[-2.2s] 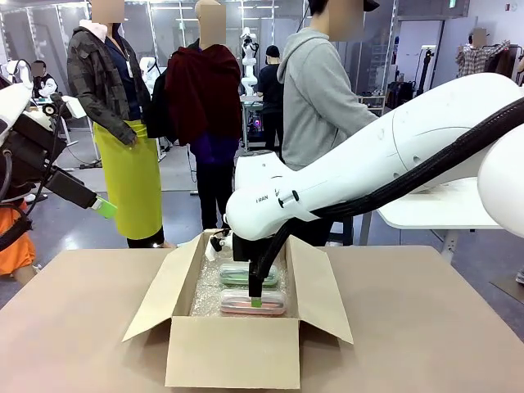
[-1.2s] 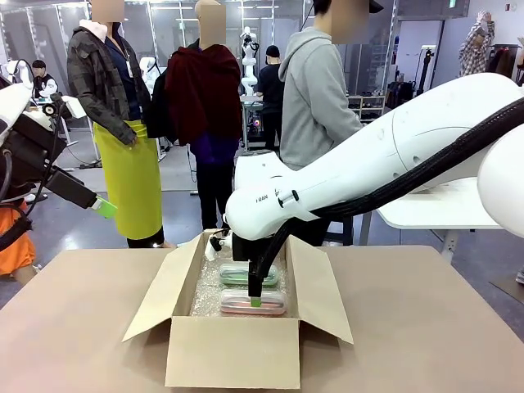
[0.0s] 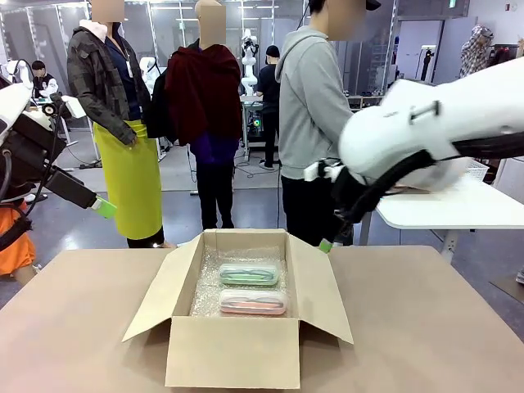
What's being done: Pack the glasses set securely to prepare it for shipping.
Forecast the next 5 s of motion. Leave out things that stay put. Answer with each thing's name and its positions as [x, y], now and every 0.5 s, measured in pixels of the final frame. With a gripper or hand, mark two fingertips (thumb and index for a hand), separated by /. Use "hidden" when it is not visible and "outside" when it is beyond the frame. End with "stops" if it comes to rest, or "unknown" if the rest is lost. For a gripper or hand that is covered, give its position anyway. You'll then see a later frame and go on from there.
hand on the left: outside [395, 156]/[398, 164] [404, 158]/[410, 167] [404, 168]/[408, 178] stops
robot's left gripper: [113, 214]/[99, 202] [113, 214]/[99, 202] [113, 214]/[99, 202] [113, 214]/[99, 202] [94, 213]/[77, 211] [103, 242]/[87, 257] [124, 267]/[106, 286] [124, 267]/[107, 286] [135, 265]/[119, 288] [149, 275]/[135, 299] [157, 279]/[147, 305]
robot's right gripper: [342, 235]/[323, 250] [387, 231]/[363, 240] [428, 235]/[404, 243] [423, 235]/[399, 244] stops

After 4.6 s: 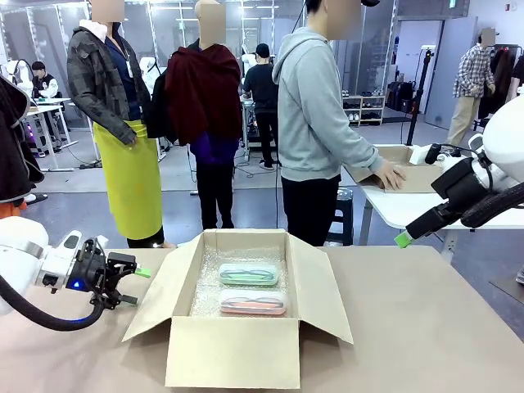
cardboard box with bubble wrap: [240, 304] [240, 304] [240, 304] [240, 304] [238, 303] [230, 305] [222, 306] [154, 300] [101, 296] [86, 297] [86, 297]
pink glasses case: [253, 303] [253, 303] [253, 303] [253, 303] [253, 303] [246, 305] [239, 307] [176, 301] [124, 297] [108, 299] [108, 299]
green glasses case: [248, 275] [248, 275] [248, 275] [248, 275] [249, 275] [243, 276] [238, 278] [179, 274] [129, 270] [116, 271] [116, 271]
cardboard box with bubble wrap: [400, 169] [400, 169] [400, 169] [400, 169] [400, 169] [400, 169] [400, 169] [400, 169] [400, 169] [389, 170] [377, 174]
hand on the left: [402, 168]/[406, 179] [402, 168]/[406, 179] [402, 168]/[406, 179] [402, 168]/[406, 179] [402, 168]/[406, 179] [402, 168]/[406, 179] [402, 168]/[406, 179] [402, 168]/[406, 179] [402, 168]/[406, 179] [394, 170]/[398, 181] [377, 174]/[382, 184]
hand on the right: outside outside outside outside outside outside outside outside outside [374, 149]/[381, 147] [391, 156]/[395, 154]
robot's left gripper: [151, 277]/[138, 301] [158, 279]/[149, 306] [160, 287]/[158, 299] [149, 284]/[149, 288] [148, 278]/[148, 279] [148, 279]/[148, 279] [134, 278]/[134, 279] [65, 272]/[65, 272] [0, 275]/[0, 276] outside outside

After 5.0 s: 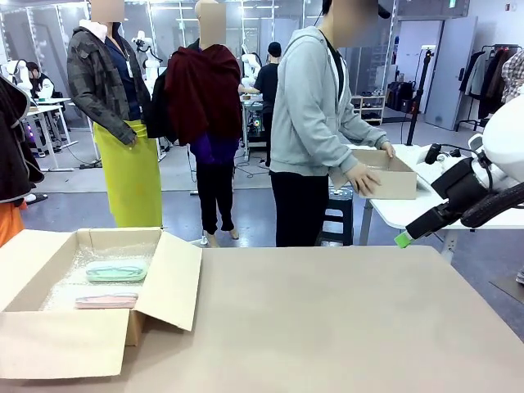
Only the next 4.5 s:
cardboard box with bubble wrap: [377, 174] [383, 174] [380, 177] [336, 200] [283, 227] [255, 262] [248, 287] [247, 291] stops
hand on the left: [377, 174]/[382, 184] [339, 190]/[334, 208] [318, 174]/[320, 192] [284, 179]/[283, 190] [248, 189]/[241, 193] [224, 208]/[214, 211] [214, 224]/[203, 228] [210, 224]/[200, 230] [223, 227]/[216, 236] [292, 222]/[284, 229]
hand on the right: [391, 156]/[395, 154] [396, 146]/[402, 142] [394, 155]/[397, 152] [358, 173]/[364, 171] [313, 195]/[323, 192] [290, 215]/[300, 213] [289, 225]/[297, 227] [298, 222]/[301, 232] [325, 212]/[328, 219] [329, 192]/[332, 196]
robot's left gripper: outside outside outside outside [50, 188]/[52, 186] [66, 208]/[69, 195] stops

